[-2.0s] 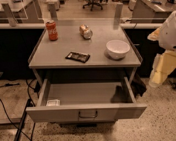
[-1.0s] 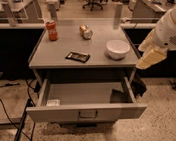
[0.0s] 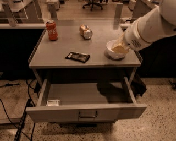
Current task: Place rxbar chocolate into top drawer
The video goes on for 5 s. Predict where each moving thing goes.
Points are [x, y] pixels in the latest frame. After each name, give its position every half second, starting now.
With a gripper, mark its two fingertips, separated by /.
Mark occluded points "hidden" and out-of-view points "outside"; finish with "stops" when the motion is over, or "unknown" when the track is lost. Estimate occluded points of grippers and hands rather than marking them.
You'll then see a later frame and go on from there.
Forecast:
robot gripper with yellow fingers: [112, 49]/[115, 44] [112, 47]/[115, 42] [112, 47]/[115, 42] [107, 47]/[111, 43] [100, 47]/[105, 43] [95, 48]/[99, 43] [89, 47]/[94, 43] [86, 48]/[91, 43] [84, 49]/[89, 44] [78, 53]/[83, 47] [77, 54]/[82, 48]

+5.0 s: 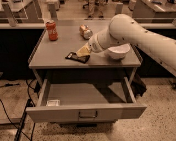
black rxbar chocolate bar: [78, 57] [78, 57] [78, 57] [78, 57] [78, 57] [78, 57] [78, 55] [78, 52] [78, 49] [77, 50] [76, 55]
robot gripper with yellow fingers: [77, 54]/[82, 48] [75, 56]/[80, 49] [74, 58]/[79, 50] [74, 59]/[79, 52] [74, 60]/[80, 52] [75, 61]/[80, 53] [77, 58]/[80, 52] [77, 55]/[80, 50] [77, 52]/[80, 47] [76, 53]/[80, 46] [76, 58]/[79, 49]

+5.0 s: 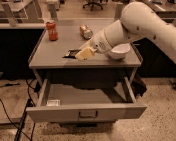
black rxbar chocolate bar: [76, 55] [80, 63] [84, 72] [87, 80] [88, 86] [89, 93] [89, 96] [90, 96] [92, 98] stops
robot gripper with yellow fingers: [76, 58]/[79, 49] [81, 67]/[84, 58] [85, 76]/[87, 67] [87, 85]/[90, 76] [89, 90]/[91, 82] [89, 96]/[91, 87] [90, 99]/[91, 90] [91, 100]/[92, 90] stops

